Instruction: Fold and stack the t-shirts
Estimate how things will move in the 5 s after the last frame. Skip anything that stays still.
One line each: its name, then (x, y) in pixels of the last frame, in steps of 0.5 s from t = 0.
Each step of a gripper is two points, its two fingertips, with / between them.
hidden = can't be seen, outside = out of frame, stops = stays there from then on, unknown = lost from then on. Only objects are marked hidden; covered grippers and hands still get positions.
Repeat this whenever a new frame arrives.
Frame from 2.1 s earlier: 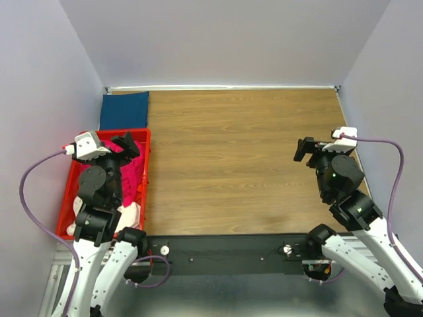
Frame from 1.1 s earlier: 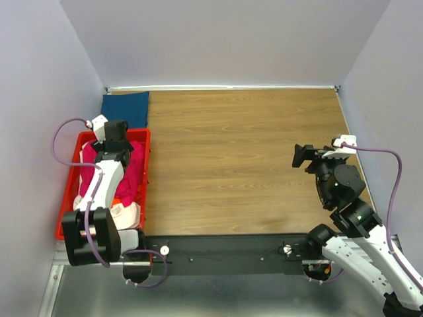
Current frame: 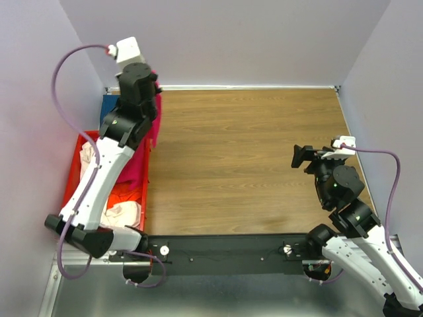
magenta t-shirt: (134, 135) (233, 137) (237, 141) (237, 141) (237, 141) (237, 141) (237, 141) (237, 141) (240, 136) (254, 137) (254, 137)
robot's left gripper: (141, 77)/(141, 77) (265, 83)/(282, 88) (187, 105)/(205, 105) (151, 133)/(169, 131) (136, 129)/(153, 124) (135, 129)/(152, 124) (136, 129)/(153, 125) (137, 129)/(154, 125) (138, 130)/(154, 126) (144, 131)/(161, 128) (180, 138)/(194, 138)
robot's right gripper: (297, 144)/(322, 146) (300, 143)/(326, 146) (268, 139)/(291, 135) (219, 153)/(231, 145) (191, 167)/(196, 160) (191, 164)/(195, 159) (193, 164)/(196, 160) (196, 162)/(196, 162) (239, 107)/(239, 107) (312, 84)/(324, 86) (280, 119)/(293, 121)

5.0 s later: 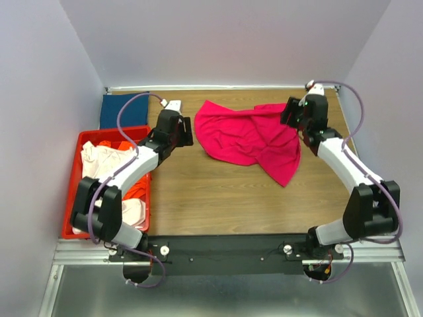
magenta t-shirt: (254, 137) (254, 137) (254, 137) (254, 136) (252, 133) (250, 132) (250, 132) (247, 121) (242, 103) (240, 81) (251, 95)
robot's left gripper: (178, 137)/(192, 136) (202, 150)/(213, 148) (202, 150)/(212, 147) (205, 151)/(207, 150) (197, 135)/(197, 135) (195, 138)/(195, 138) (194, 139)/(194, 139) (194, 139)/(194, 139) (175, 96)/(175, 96) (132, 30)/(132, 30) (84, 31)/(84, 31)
robot's right gripper: (282, 114)/(295, 116) (281, 152)/(293, 155) (281, 152)/(294, 155) (281, 152)/(294, 155) (286, 156)/(299, 161) (272, 172)/(282, 178) (269, 175)/(274, 180) (270, 176)/(271, 177) (297, 119)/(297, 119) (361, 36)/(361, 36) outside

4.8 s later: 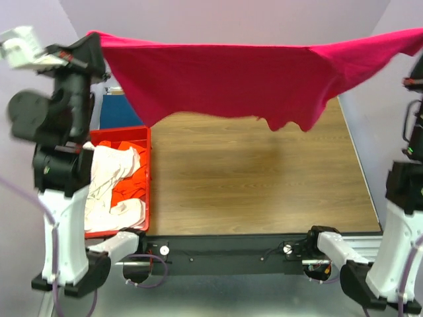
magenta t-shirt: (248, 77) (258, 131) (246, 164) (245, 159) (245, 158) (244, 160) (244, 163) stops
robot's left gripper: (95, 31)/(95, 31) (127, 34)/(127, 34) (176, 98)/(176, 98) (183, 97)/(183, 97) (180, 97)/(180, 97) (179, 103)/(179, 103) (176, 110)/(176, 110) (173, 113)/(173, 113) (170, 101)/(170, 101) (171, 98)/(171, 98) (170, 114)/(170, 114)
robot's right gripper: outside outside (320, 95)/(320, 95) (308, 108)/(308, 108) (313, 103)/(313, 103) (319, 110)/(319, 110) (317, 127)/(317, 127) (316, 134)/(316, 134) stops

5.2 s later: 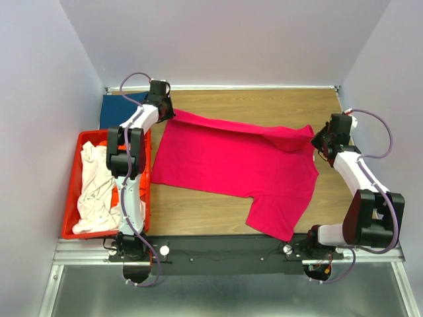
robot's left gripper: (170, 117)/(170, 117) (168, 121)/(168, 121) (168, 125)/(168, 125) (166, 126)/(166, 126) (164, 126)/(164, 126) (164, 126)/(164, 126) (158, 126)/(165, 124) (163, 116)/(168, 115) (169, 120)/(172, 119) stops
robot's right gripper: (315, 140)/(315, 140) (313, 150)/(313, 150) (312, 154)/(312, 154) (312, 154)/(312, 154) (308, 153)/(309, 154) (307, 132)/(316, 139) (303, 129)/(311, 137) (304, 125)/(311, 132) (305, 132)/(309, 136) (309, 135)/(309, 135) (312, 135)/(312, 135)

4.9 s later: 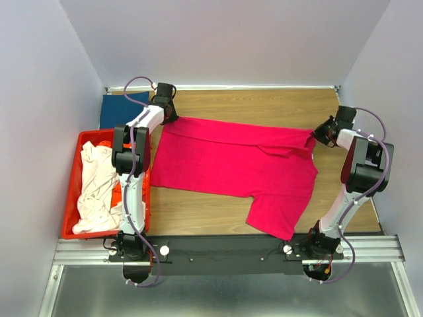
robot's left gripper: (169, 121)/(172, 120) (169, 121)/(172, 120) (166, 112)/(175, 109) (156, 104)/(169, 101) (151, 119)/(166, 117) (151, 119)/(166, 116) (152, 119)/(166, 117) (152, 120)/(166, 118) (153, 121)/(167, 119) stops
robot's right gripper: (312, 134)/(312, 134) (311, 134)/(314, 138) (308, 125)/(314, 130) (282, 154)/(290, 157) (280, 151)/(289, 154) (283, 154)/(285, 154) (284, 139)/(284, 139) (278, 128)/(282, 129) (280, 127)/(287, 131) (278, 137)/(283, 141) (276, 141)/(276, 141)

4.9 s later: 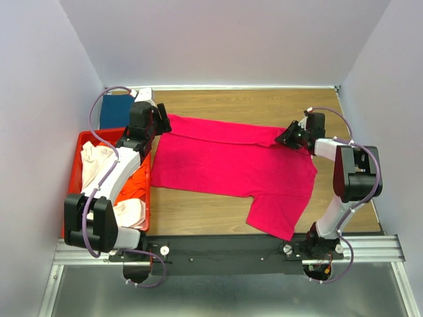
robot's left gripper: (155, 122)/(169, 120) (155, 123)/(169, 121) (156, 124)/(170, 122) (157, 125)/(171, 123) (159, 125)/(172, 123) (159, 125)/(173, 123) (160, 126)/(173, 124) stops
robot's right gripper: (276, 140)/(278, 141) (275, 145)/(275, 145) (265, 154)/(269, 157) (280, 144)/(284, 147) (299, 145)/(302, 147) (292, 145)/(297, 149) (289, 140)/(294, 143) (288, 140)/(292, 142) (288, 140)/(290, 140) (294, 143)/(294, 143) (294, 169)/(294, 169)

